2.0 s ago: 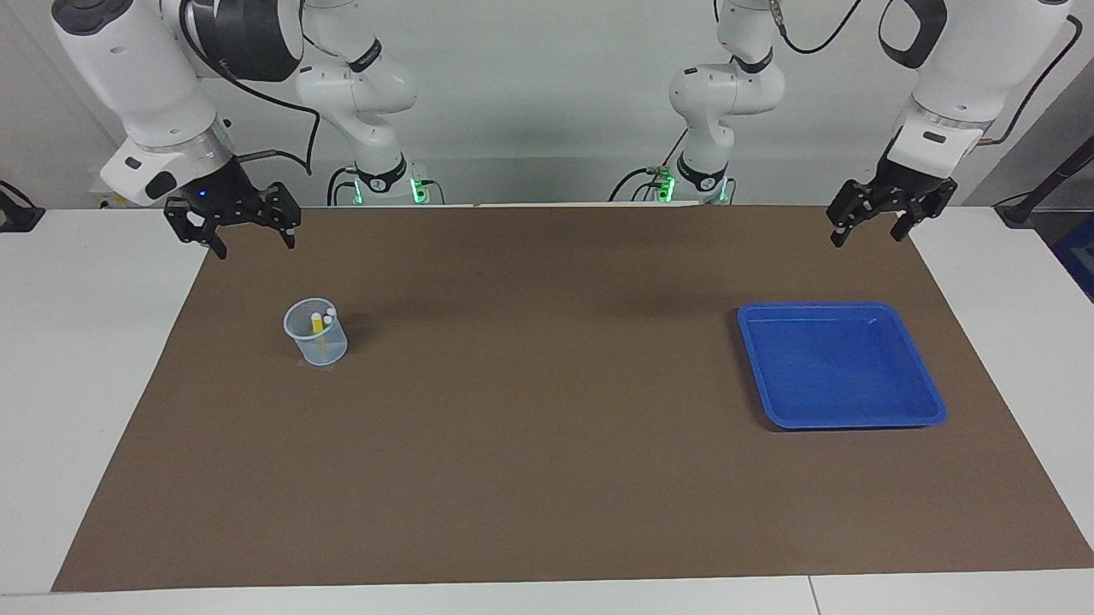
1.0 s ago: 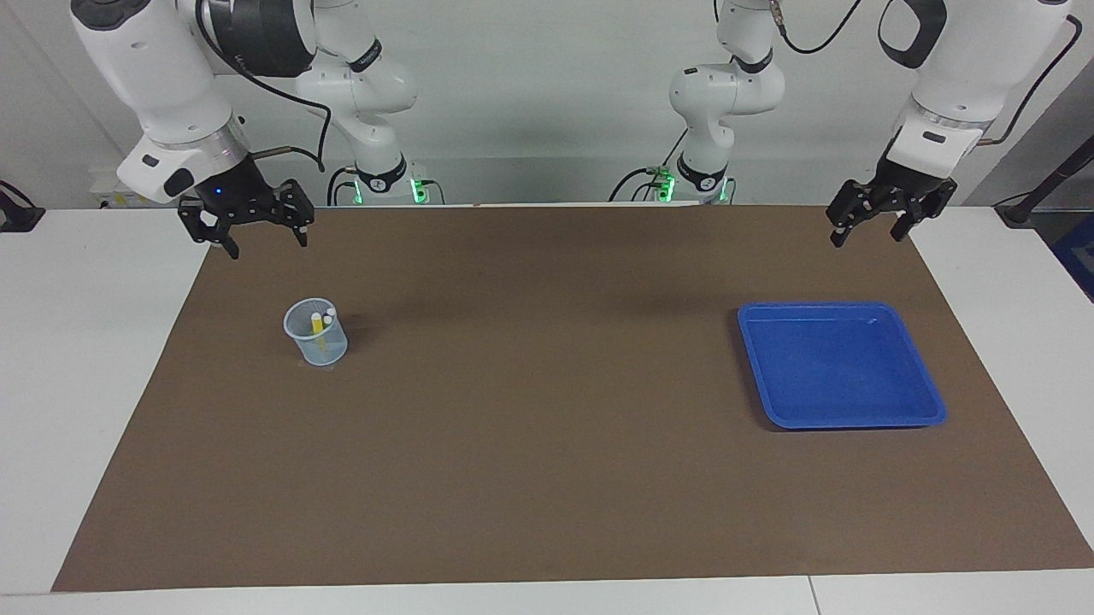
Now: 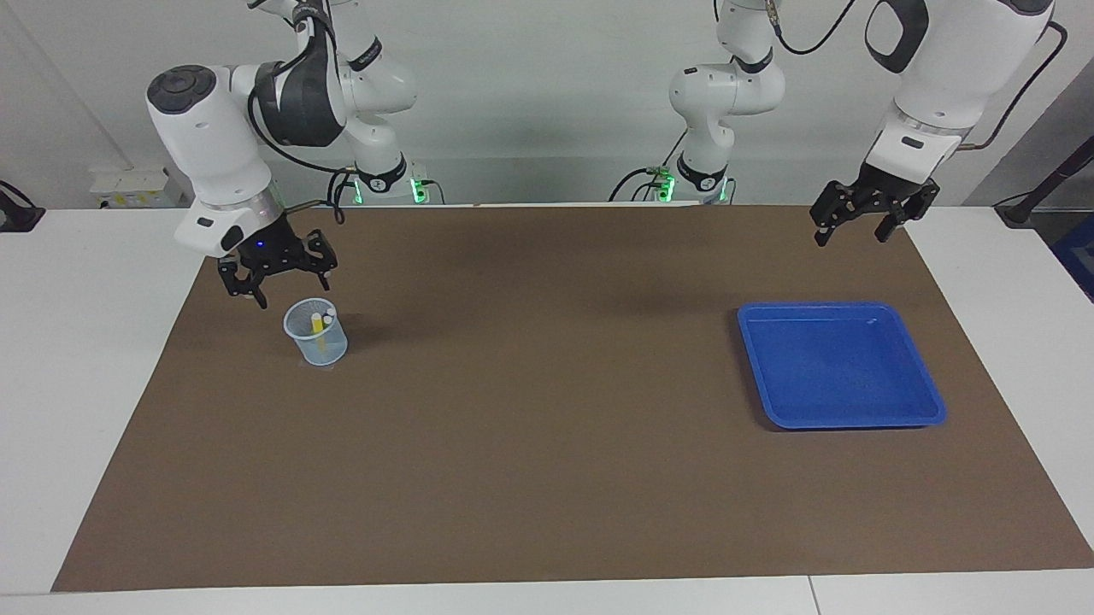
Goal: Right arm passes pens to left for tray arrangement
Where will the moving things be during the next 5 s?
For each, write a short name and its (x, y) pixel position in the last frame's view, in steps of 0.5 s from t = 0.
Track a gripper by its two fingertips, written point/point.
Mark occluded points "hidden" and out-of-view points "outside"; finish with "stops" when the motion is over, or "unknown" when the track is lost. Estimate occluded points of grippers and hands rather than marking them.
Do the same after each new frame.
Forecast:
yellow pen: (321, 337) (321, 337) (321, 337) (321, 337) (321, 337) (320, 337) (319, 337) (317, 337) (312, 317) (318, 272) (412, 272)
robot's left gripper: (824, 241)/(880, 236) (816, 239)/(871, 234) (782, 228)/(829, 229) (740, 229)/(770, 228) (717, 233)/(725, 225) (684, 243)/(680, 229) (671, 236)/(668, 222) (681, 238)/(675, 222) stops
robot's right gripper: (267, 304)/(324, 288) (282, 319)/(334, 300) (291, 328)/(332, 313) (297, 328)/(329, 316) (297, 327)/(323, 317) (299, 329)/(320, 321) (299, 334)/(321, 327) (307, 333)/(316, 330) (298, 313)/(308, 310) (301, 259)/(311, 255) (394, 261)/(404, 257)

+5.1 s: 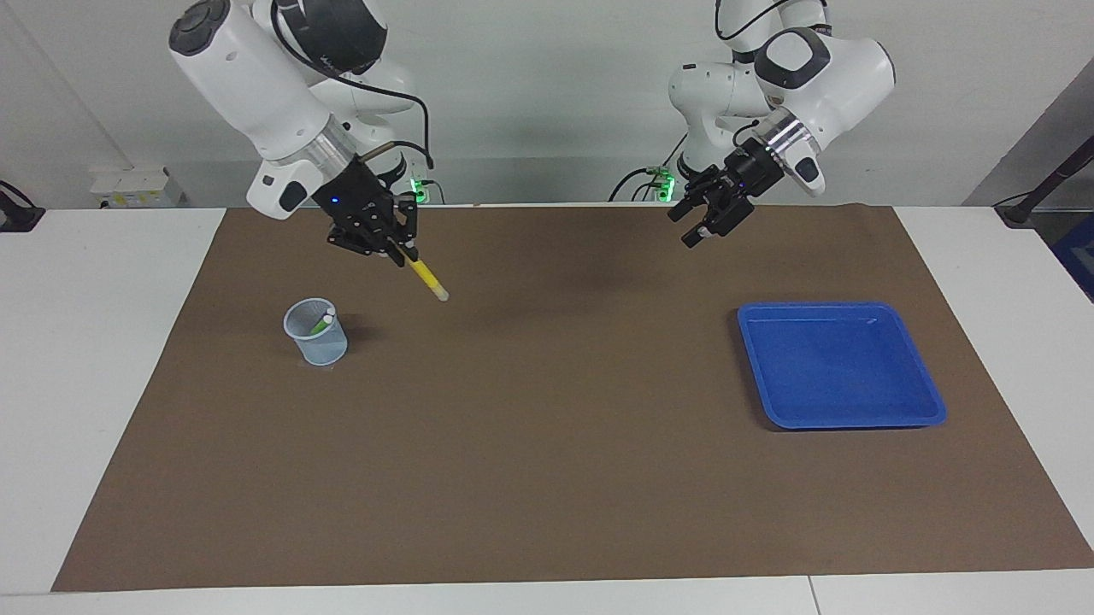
yellow pen: (422, 272) (529, 270) (581, 249) (581, 251) (580, 251) (579, 251) (579, 251) (577, 250) (573, 248) (575, 243) (653, 243)
robot's left gripper: (687, 242)/(671, 219) (652, 241)/(630, 216) (625, 242)/(598, 217) (606, 259)/(583, 231) (594, 264)/(574, 238) (588, 269)/(567, 242) (581, 267)/(567, 248) (574, 262)/(570, 256) (569, 260)/(565, 254) (566, 251)/(567, 247) (643, 247)/(649, 245)
robot's right gripper: (407, 262)/(417, 258) (507, 258)/(516, 256) (566, 241)/(575, 239) (565, 242)/(574, 240) (564, 242)/(573, 240) (564, 243)/(573, 240) (564, 243)/(573, 241) (562, 244)/(571, 242) (554, 246)/(574, 241) (469, 266)/(519, 254) (368, 281)/(421, 266)

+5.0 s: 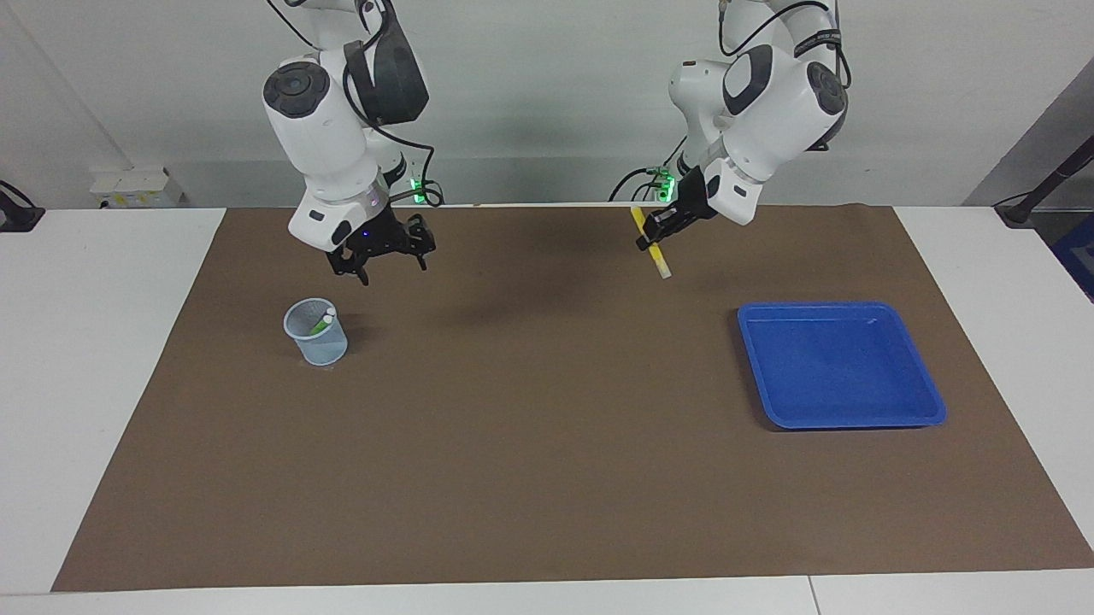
yellow pen: (651, 243) (719, 255) (776, 271) (785, 311) (788, 340) (788, 363) (795, 372) stops
purple pen: (330, 333) (330, 333) (330, 333) (330, 333) (330, 332) (328, 327) (317, 279) (378, 252) (459, 263) (527, 272) (574, 275)
robot's left gripper: (640, 247)/(647, 245) (709, 256)/(718, 255) (768, 268)/(778, 268) (778, 308)/(787, 307) (779, 340)/(788, 339) (780, 364)/(788, 364) (789, 372)/(798, 371) (773, 372)/(804, 371) (765, 363)/(804, 355) (750, 362)/(769, 336) (700, 343)/(699, 303)
robot's right gripper: (370, 280)/(423, 266) (310, 299)/(357, 279) (307, 315)/(346, 300) (310, 319)/(344, 311) (319, 317)/(335, 313) (317, 313)/(327, 311) (303, 271)/(314, 268) (361, 241)/(372, 237) (441, 250)/(451, 247) (514, 254)/(523, 254) (562, 257)/(570, 257)

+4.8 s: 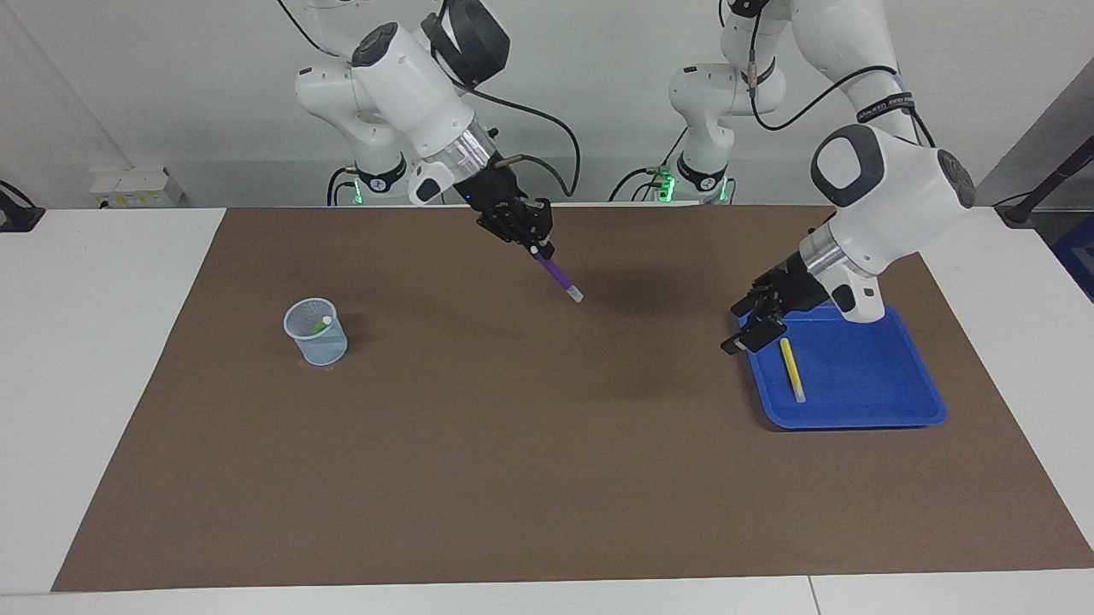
purple pen: (557, 275) (595, 275) (595, 274) (594, 273) (593, 273) (593, 273) (594, 273) (595, 273) (597, 272) (616, 267) (679, 268)
robot's left gripper: (729, 349)/(736, 315) (660, 339)/(657, 297) (622, 319)/(618, 276) (606, 305)/(605, 263) (599, 297)/(599, 259) (584, 299)/(584, 262) (587, 291)/(587, 262) (585, 284)/(585, 274) (587, 282)/(587, 275) (592, 274)/(594, 267) (657, 276)/(662, 272)
robot's right gripper: (541, 255)/(550, 255) (579, 255)/(587, 255) (581, 253)/(589, 253) (581, 254)/(589, 253) (579, 255)/(587, 255) (579, 255)/(587, 255) (579, 255)/(587, 255) (579, 255)/(587, 255) (581, 254)/(589, 253) (569, 255)/(592, 254) (507, 261)/(552, 257)

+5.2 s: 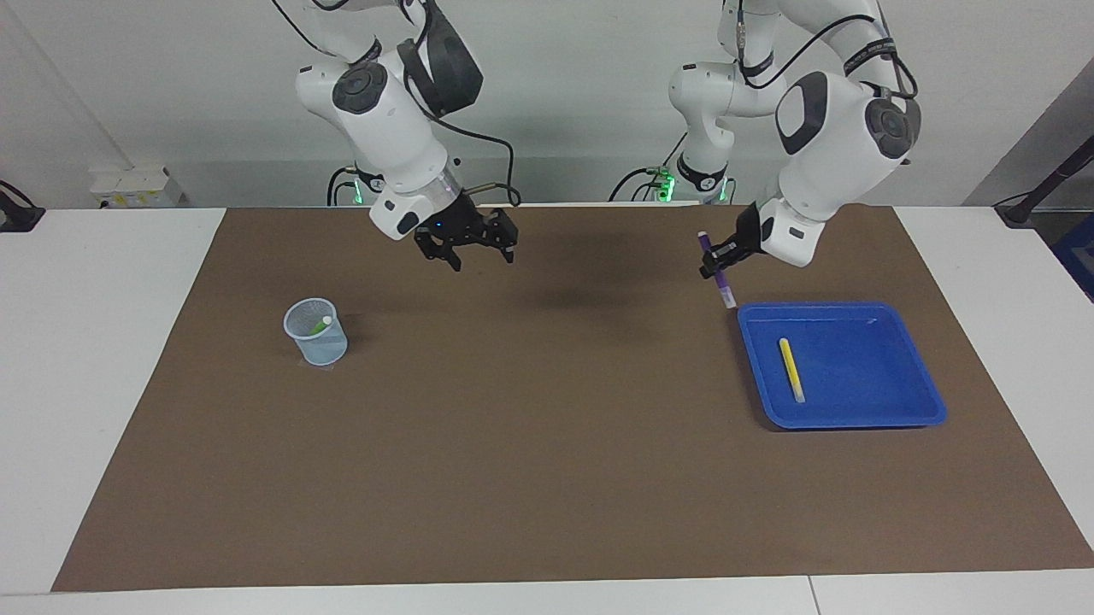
purple pen: (716, 270) (811, 288) (830, 322) (837, 348) (833, 363) (827, 367) stops
green pen: (320, 331) (320, 331) (320, 331) (320, 331) (320, 331) (320, 331) (321, 331) (320, 321) (304, 287) (343, 263) (426, 266)
robot's left gripper: (701, 275)/(708, 272) (800, 283)/(809, 283) (829, 318)/(838, 318) (829, 346)/(838, 346) (826, 361)/(835, 361) (822, 367)/(832, 367) (808, 368)/(837, 368) (805, 367)/(849, 366) (795, 356)/(838, 354) (767, 336)/(791, 319) (712, 311)/(720, 280)
robot's right gripper: (465, 267)/(513, 259) (351, 296)/(396, 274) (306, 321)/(338, 299) (305, 328)/(333, 311) (313, 325)/(332, 315) (315, 325)/(335, 315) (319, 324)/(333, 317) (316, 318)/(326, 313) (294, 284)/(304, 278) (330, 258)/(340, 252) (413, 265)/(423, 260)

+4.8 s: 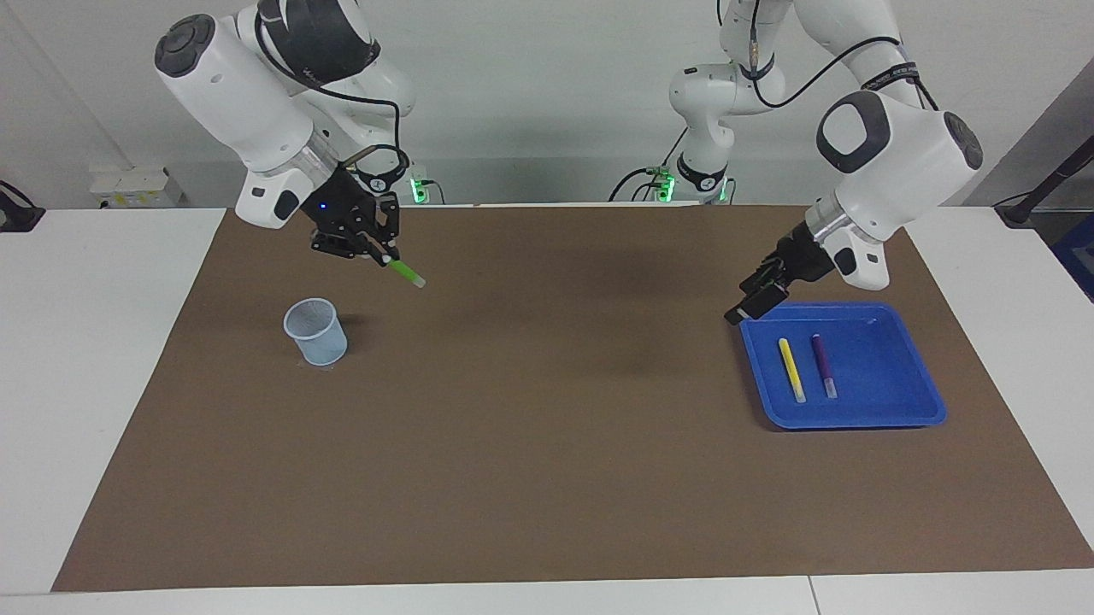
green pen: (398, 266) (490, 264) (566, 262) (595, 262) (595, 263) (595, 263) (598, 263) (598, 262) (615, 252) (703, 253) (788, 279)
robot's left gripper: (733, 320)/(746, 292) (678, 303)/(675, 265) (654, 307)/(635, 266) (614, 293)/(598, 253) (596, 284)/(586, 248) (592, 279)/(585, 256) (589, 273)/(587, 265) (590, 272)/(588, 264) (597, 258)/(598, 252) (701, 255)/(708, 253) (802, 267)/(811, 266)
robot's right gripper: (384, 261)/(395, 256) (483, 256)/(493, 254) (544, 249)/(552, 248) (570, 247)/(578, 247) (569, 248)/(577, 248) (569, 248)/(576, 248) (569, 248)/(576, 248) (569, 247)/(577, 247) (538, 243)/(571, 243) (408, 238)/(457, 237) (345, 242)/(394, 246)

